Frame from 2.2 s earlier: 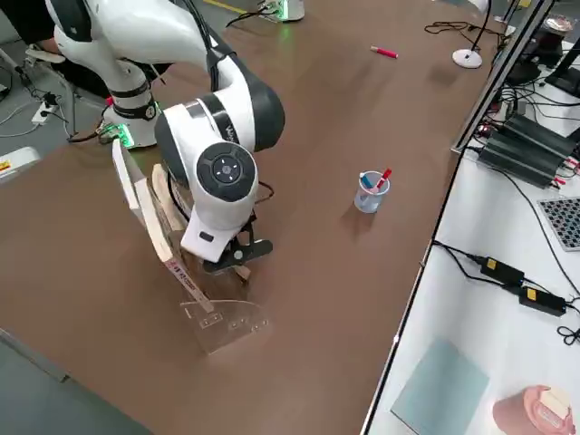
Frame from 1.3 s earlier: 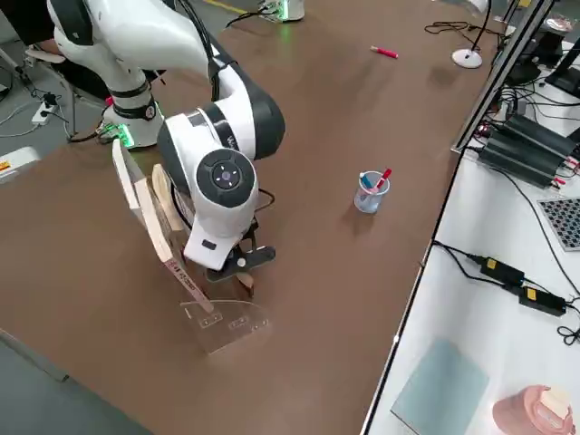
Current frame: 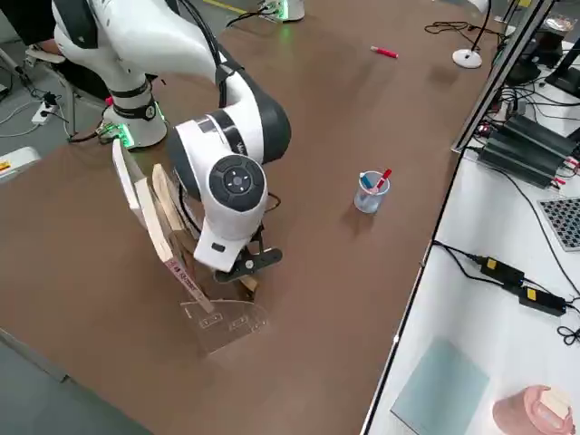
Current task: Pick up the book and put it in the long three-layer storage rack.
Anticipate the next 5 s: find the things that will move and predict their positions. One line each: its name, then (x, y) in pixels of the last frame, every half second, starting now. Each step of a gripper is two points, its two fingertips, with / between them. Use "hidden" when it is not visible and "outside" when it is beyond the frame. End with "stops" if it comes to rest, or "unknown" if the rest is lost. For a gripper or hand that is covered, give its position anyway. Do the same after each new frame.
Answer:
thin brown book: (233, 264) (233, 264) (232, 264) (232, 264) (230, 264) (227, 261) (225, 258) stops
robot's right gripper: (229, 245)/(235, 242) (229, 245)/(235, 242) (229, 245)/(235, 242) (225, 247)/(231, 245) (220, 251)/(231, 246) (216, 253)/(237, 244) (211, 253)/(248, 238) (210, 245)/(247, 229) (221, 231)/(258, 213) (238, 211)/(273, 192) (268, 202)/(296, 179)

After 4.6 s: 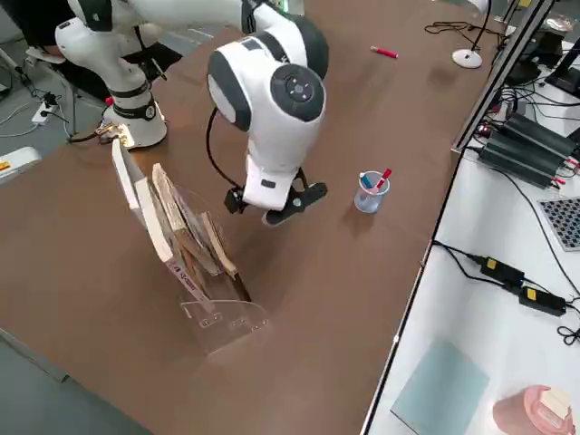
robot's right gripper: (242, 208)/(276, 189) (275, 202)/(301, 177) (293, 204)/(313, 176) (301, 202)/(319, 175) (315, 198)/(329, 170) (339, 179)/(351, 155) (352, 138)/(366, 119) (342, 118)/(357, 100) (327, 103)/(342, 85) (318, 91)/(334, 73) (312, 94)/(327, 76)

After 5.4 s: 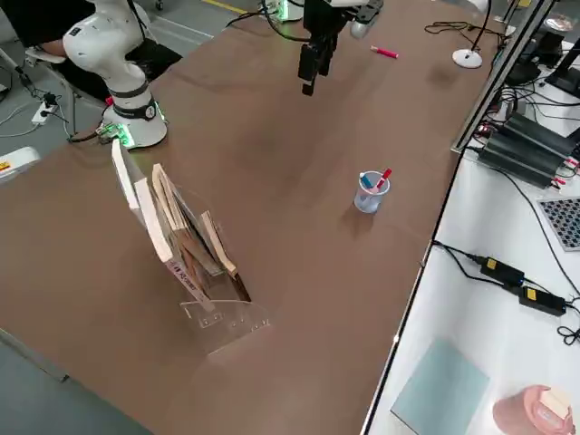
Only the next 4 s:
robot's right gripper: (309, 93)/(323, 74) (306, 88)/(320, 70) (306, 88)/(320, 70) (306, 89)/(319, 70) (307, 82)/(321, 64) (308, 66)/(323, 49) stops

